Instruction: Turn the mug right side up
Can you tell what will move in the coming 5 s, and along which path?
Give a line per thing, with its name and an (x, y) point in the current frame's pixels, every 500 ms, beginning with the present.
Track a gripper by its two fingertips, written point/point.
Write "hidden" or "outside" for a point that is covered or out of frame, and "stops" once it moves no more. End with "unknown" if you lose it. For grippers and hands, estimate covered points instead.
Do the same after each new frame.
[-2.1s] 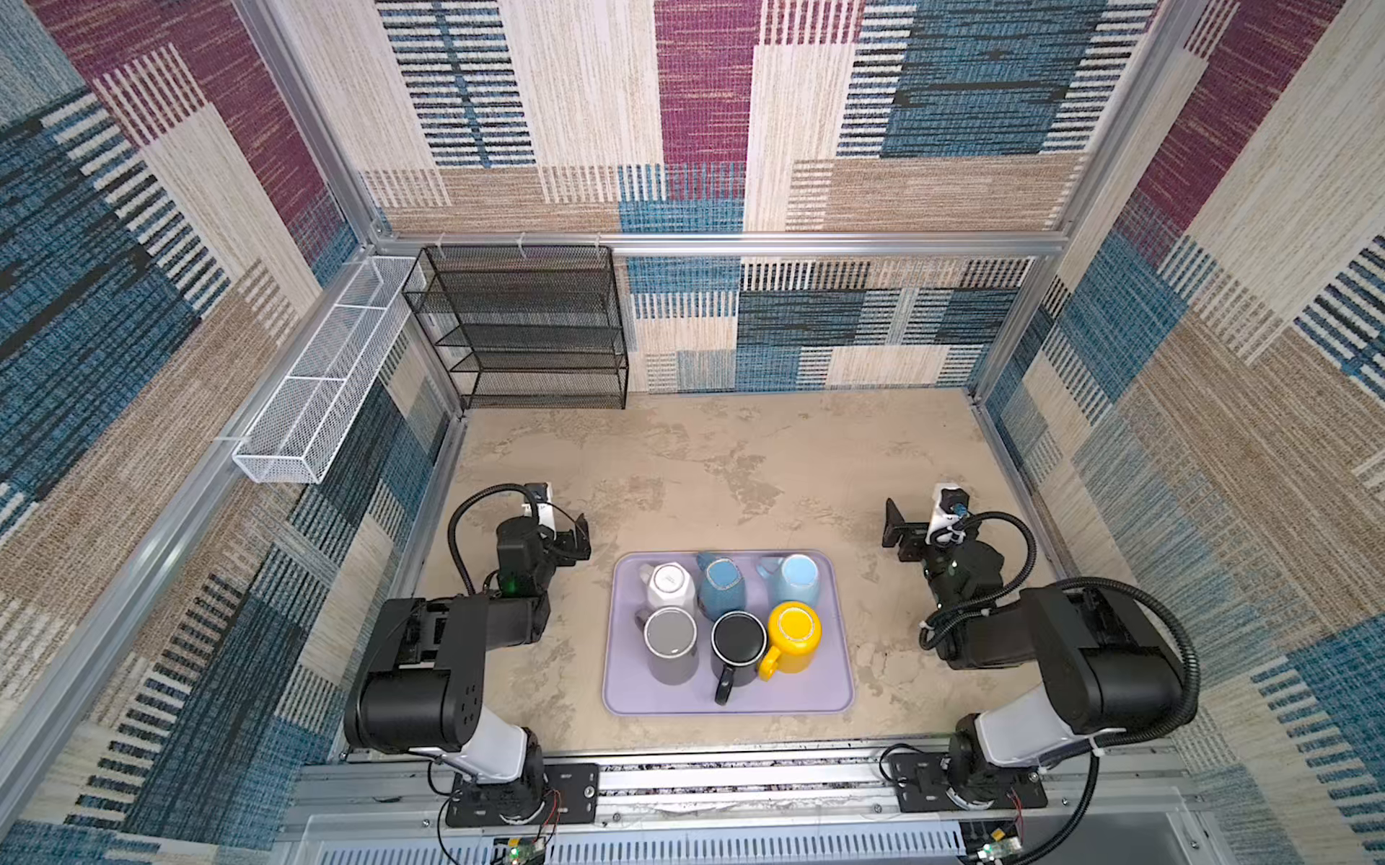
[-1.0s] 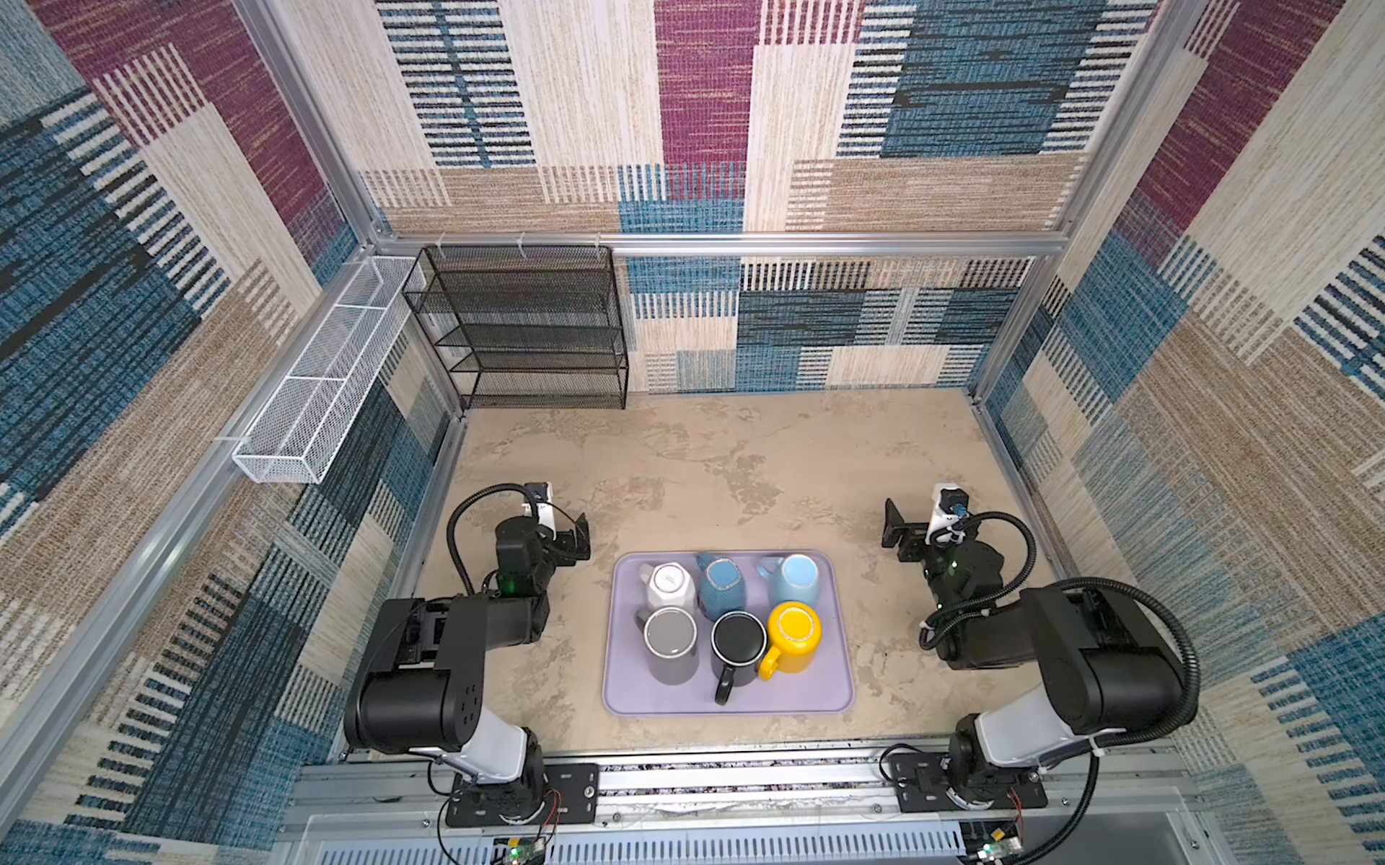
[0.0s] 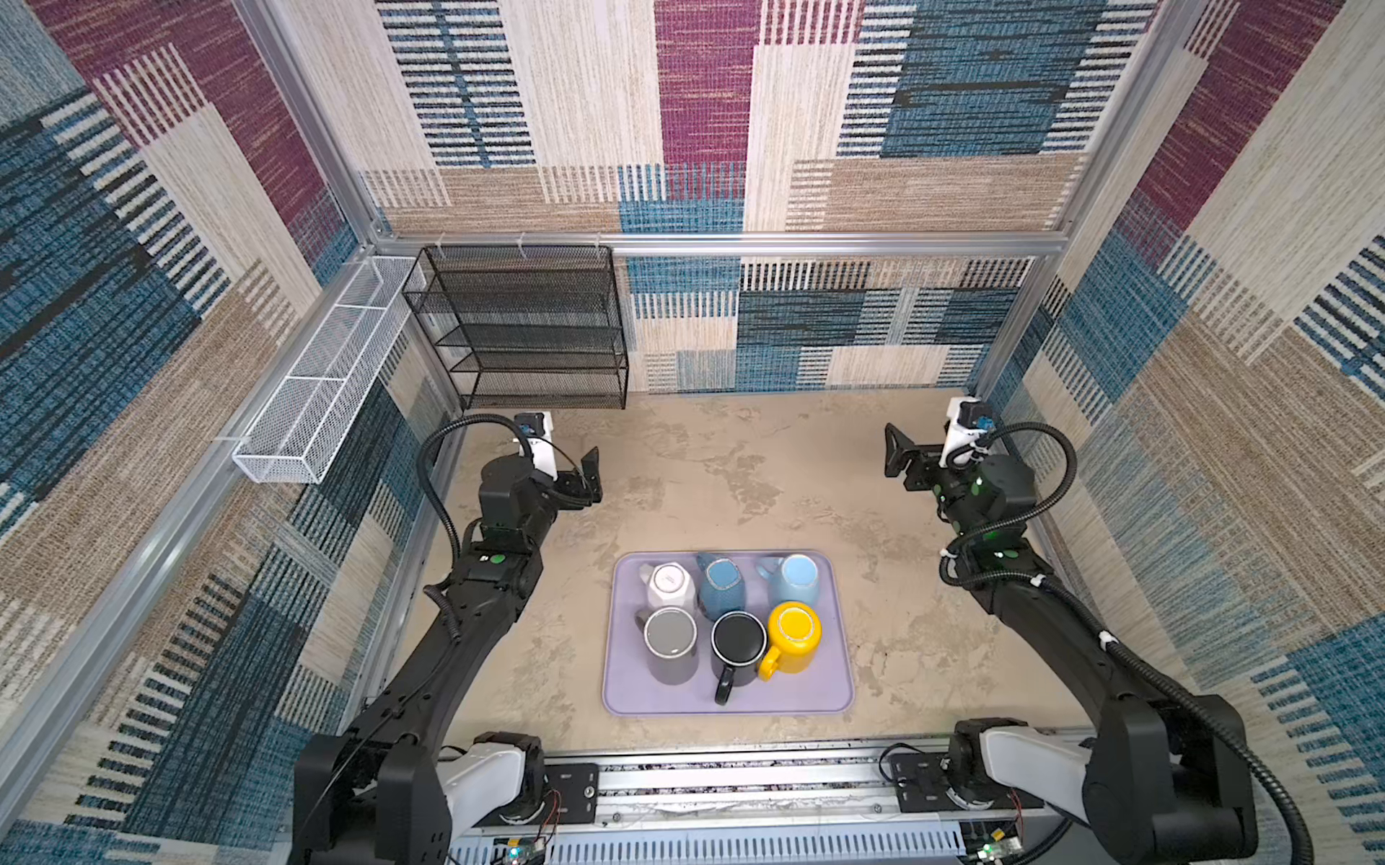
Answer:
robot's left gripper: (537, 451)/(596, 451) (582, 473)/(639, 476) (598, 520)/(653, 524) (601, 523)/(656, 528) (604, 523)/(660, 528) stops
robot's right gripper: (887, 427)/(943, 425) (811, 466)/(857, 452) (769, 519)/(809, 497) (754, 553)/(797, 529) (766, 580)/(812, 557) (780, 582)/(813, 563) (780, 577)/(812, 549) (770, 566)/(814, 534) (763, 564)/(816, 552) (777, 577)/(815, 567) (777, 572)/(806, 547)

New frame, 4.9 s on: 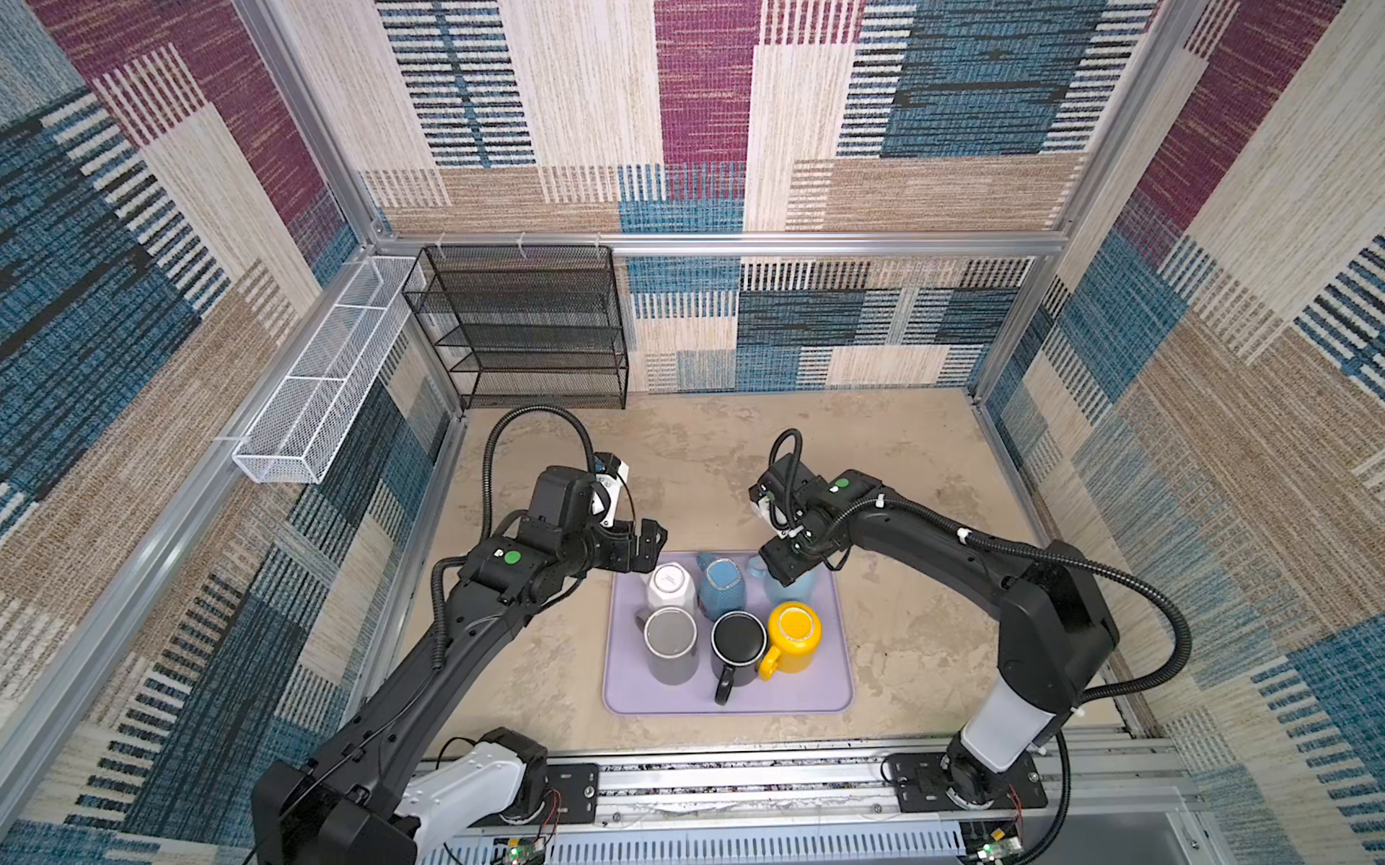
robot's left gripper: (611, 528)/(665, 536) (613, 529)/(667, 537) (613, 532)/(668, 541) (614, 535)/(668, 545) (620, 534)/(673, 545) (678, 522)/(724, 549) (733, 528)/(765, 571) (754, 527)/(774, 570) (764, 548)/(773, 573) (764, 559)/(770, 575) (761, 564)/(764, 576)
robot's right gripper: (777, 573)/(807, 551) (775, 568)/(815, 532) (757, 555)/(809, 538) (773, 574)/(821, 561) (779, 573)/(813, 553) (777, 545)/(822, 517) (805, 514)/(856, 504) (817, 511)/(864, 507) (824, 518)/(868, 515) (831, 523)/(873, 521) (831, 532)/(872, 530)

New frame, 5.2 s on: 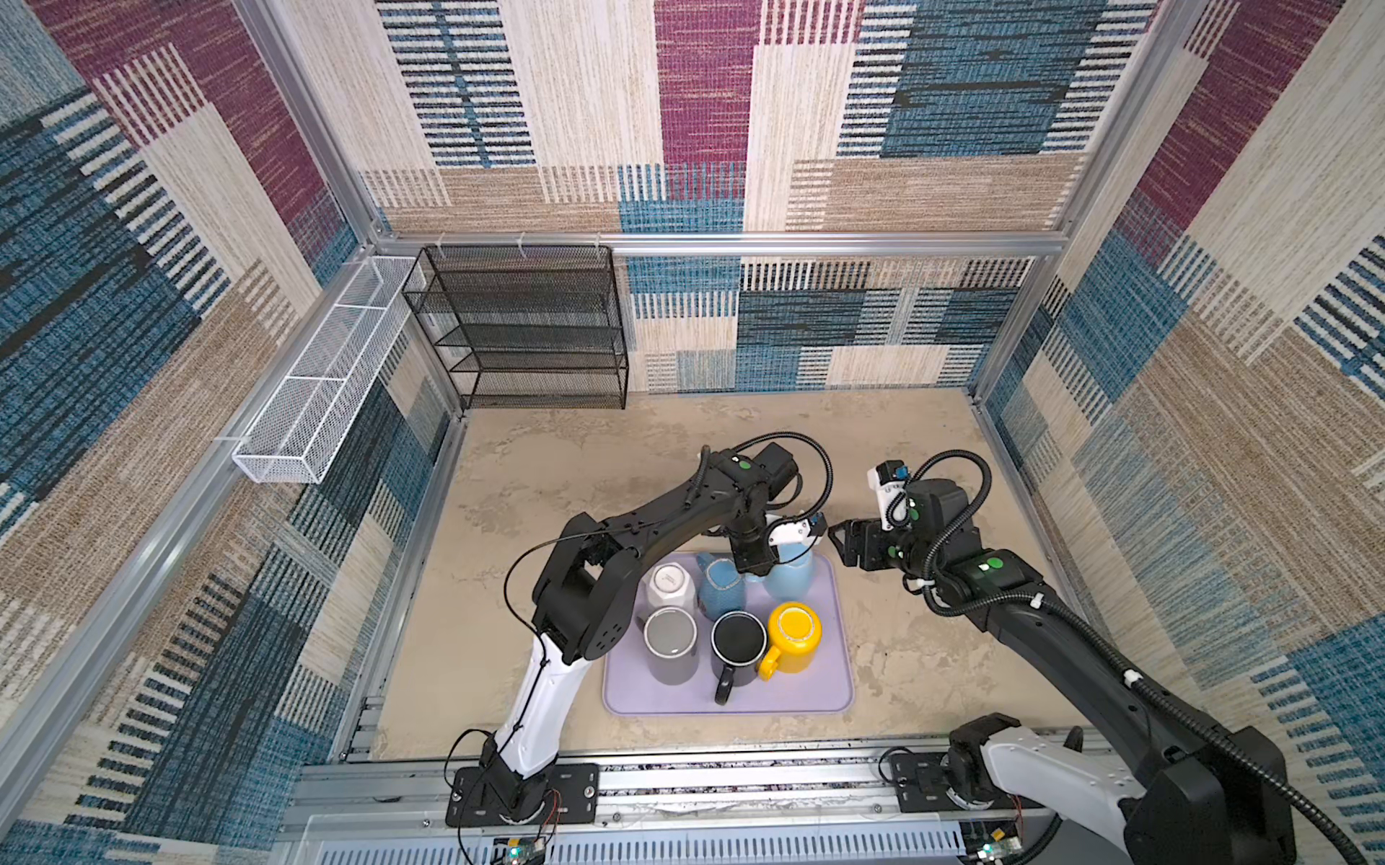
light blue mug: (790, 569) (792, 569) (792, 567) (792, 548) (782, 514) (766, 475) (752, 431) (745, 407) (743, 398) stops
robot's left gripper: (762, 562)/(765, 576) (765, 567)/(766, 574) (766, 568)/(767, 573) (766, 555)/(769, 560) (762, 526)/(766, 531) (746, 495)/(750, 499) (738, 458)/(742, 460) (731, 437)/(734, 440) (732, 431)/(734, 434) stops
robot's right gripper: (830, 532)/(870, 529) (829, 531)/(869, 528) (830, 530)/(869, 528) (831, 529)/(868, 527) (820, 524)/(859, 520) (800, 509)/(833, 500) (785, 488)/(807, 474) (775, 467)/(785, 446) (772, 462)/(775, 439) (772, 455)/(769, 433) (755, 446)/(750, 429)

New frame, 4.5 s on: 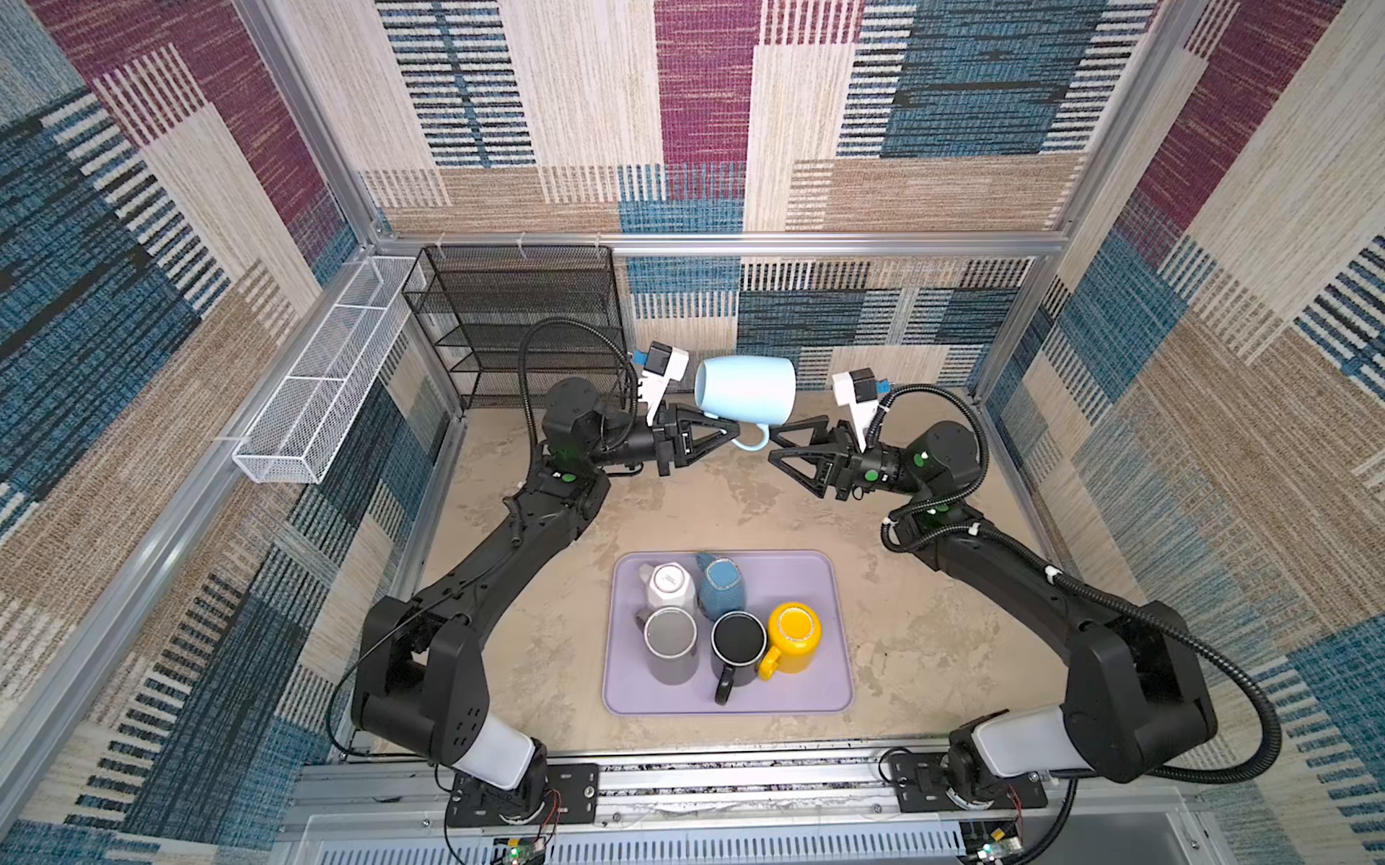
light blue mug: (744, 391) (742, 387) (740, 383) (740, 377) (751, 368) (775, 370) (807, 384) (833, 396) (858, 407) (865, 418) (870, 430)
robot's left gripper: (736, 425)/(737, 428) (737, 425)/(738, 428) (738, 421)/(738, 425) (736, 419)/(736, 425) (733, 421)/(737, 447) (699, 438)/(724, 457) (666, 460)/(700, 475) (652, 468)/(689, 482) (645, 472)/(683, 485) stops
robot's right gripper: (771, 454)/(769, 433) (754, 446)/(750, 429) (754, 424)/(752, 420) (753, 419)/(752, 415) (762, 403)/(761, 401) (786, 408)/(788, 407) (816, 415)/(821, 416) (835, 417)/(840, 418) (856, 423)/(862, 424) (863, 435)/(870, 436) (871, 450)/(878, 451)

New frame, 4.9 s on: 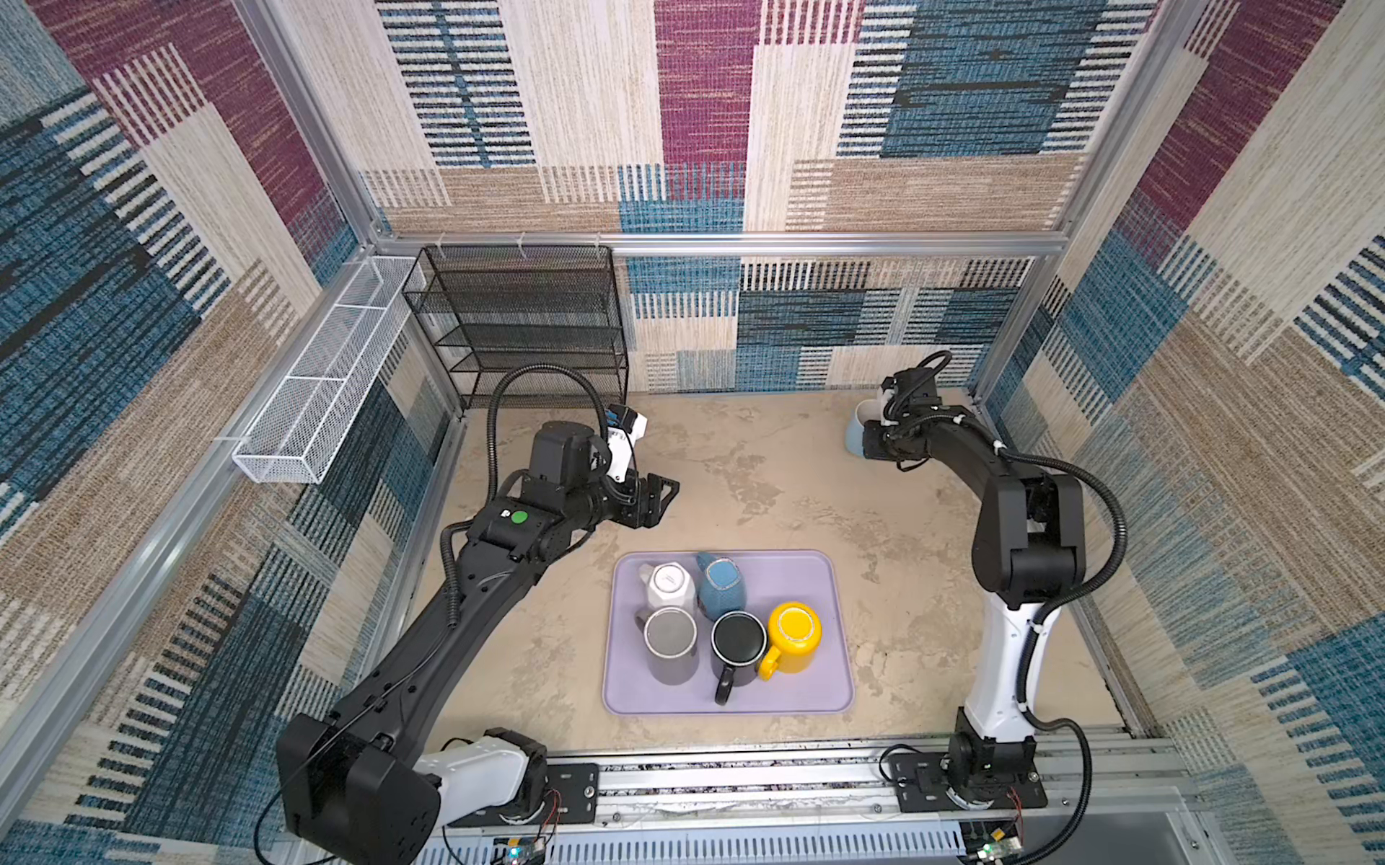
robot's left gripper: (640, 476)/(678, 487) (643, 478)/(680, 489) (648, 479)/(683, 489) (647, 476)/(682, 485) (641, 496)/(675, 503) (656, 542)/(688, 550) (680, 604)/(713, 615) (714, 666)/(749, 678) (720, 680)/(753, 692) (723, 676)/(746, 685) (720, 668)/(735, 675)
robot's right gripper: (870, 446)/(876, 447) (875, 461)/(881, 462) (868, 459)/(887, 461) (866, 446)/(898, 448) (862, 440)/(895, 442) (850, 460)/(877, 461) stops

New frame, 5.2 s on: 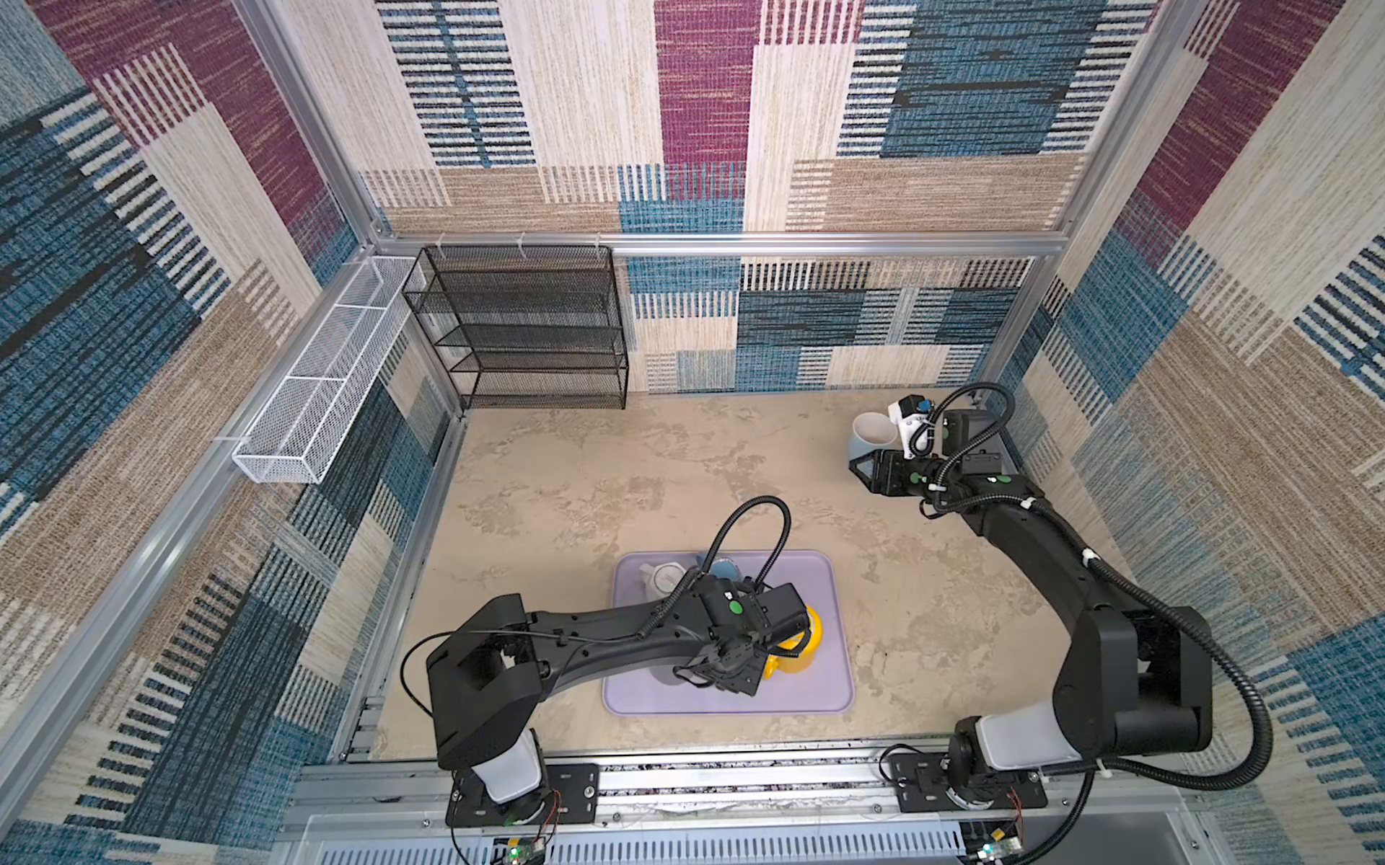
black mug: hidden hidden (749, 617) (747, 604) (743, 580) (743, 556) (749, 518) (754, 446) (743, 378) (745, 347) (747, 353)
robot's left gripper: (722, 668)/(732, 672) (727, 665)/(734, 669) (720, 647)/(727, 652) (721, 637)/(728, 641) (720, 611)/(726, 614) (724, 597)/(731, 600) (730, 552)/(737, 555) (742, 476)/(748, 478) (728, 409)/(733, 411) stops
robot's right gripper: (851, 464)/(875, 465) (853, 464)/(876, 465) (851, 474)/(872, 475) (851, 471)/(872, 473) (850, 468)/(869, 469) (849, 470)/(869, 472) (842, 478)/(859, 479) (815, 476)/(830, 476) (804, 439)/(815, 436) (794, 404)/(799, 392) (766, 409)/(766, 391)

